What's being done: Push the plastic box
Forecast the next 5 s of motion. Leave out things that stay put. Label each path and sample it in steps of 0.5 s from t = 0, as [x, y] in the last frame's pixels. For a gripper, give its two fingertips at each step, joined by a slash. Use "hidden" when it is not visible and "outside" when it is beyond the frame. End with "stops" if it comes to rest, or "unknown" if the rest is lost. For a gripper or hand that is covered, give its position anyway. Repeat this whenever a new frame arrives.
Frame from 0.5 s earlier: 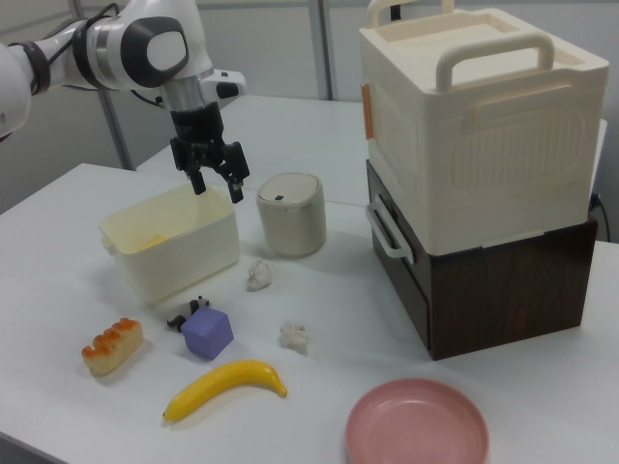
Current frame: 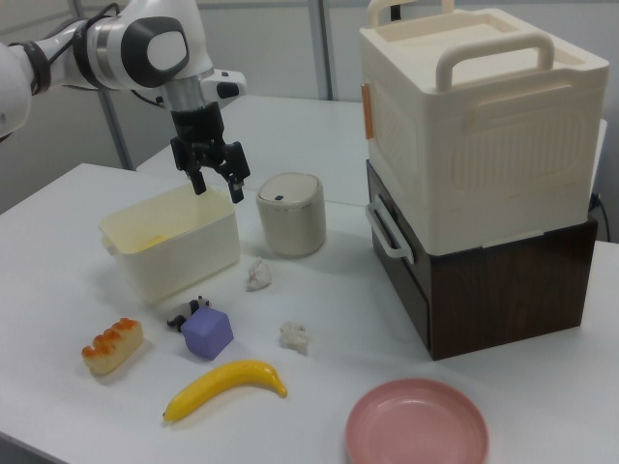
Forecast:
cream plastic box: [172, 242] [172, 242] [172, 242] [172, 242] [172, 242] [169, 238] [165, 234] [163, 229] stops
robot gripper: [200, 192]/[237, 201] [197, 208]/[239, 208] [194, 224]/[241, 215] [191, 241]/[240, 225] [189, 259]/[234, 240] [177, 261]/[222, 242] [169, 258]/[213, 240] [169, 250]/[212, 232] [173, 241]/[216, 225] [181, 231]/[224, 220] [188, 220]/[233, 215]

